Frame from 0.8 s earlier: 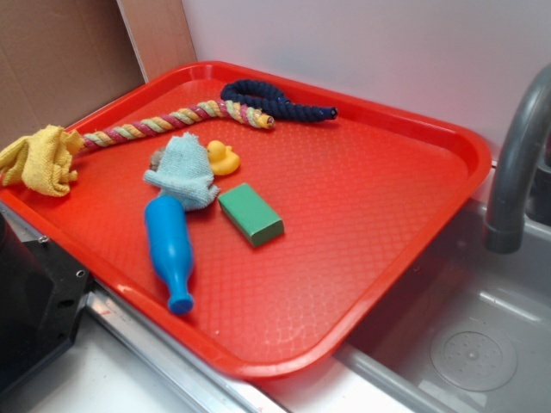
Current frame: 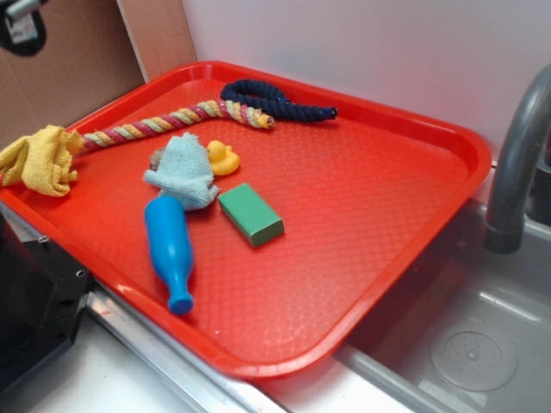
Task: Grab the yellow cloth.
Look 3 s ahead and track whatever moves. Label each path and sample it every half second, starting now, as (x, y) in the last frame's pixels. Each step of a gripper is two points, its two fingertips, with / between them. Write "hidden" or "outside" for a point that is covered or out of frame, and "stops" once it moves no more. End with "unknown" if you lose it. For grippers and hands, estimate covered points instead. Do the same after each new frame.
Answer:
yellow cloth: (42, 160) (42, 160) (42, 160) (44, 162) (53, 166) (52, 144) (79, 45)
robot's right gripper: (2, 34)/(37, 52) (38, 97)/(24, 134) (31, 109)/(17, 148) (50, 142)/(38, 176) (73, 161)/(66, 185) (56, 158)/(56, 171) (87, 40)/(97, 48)

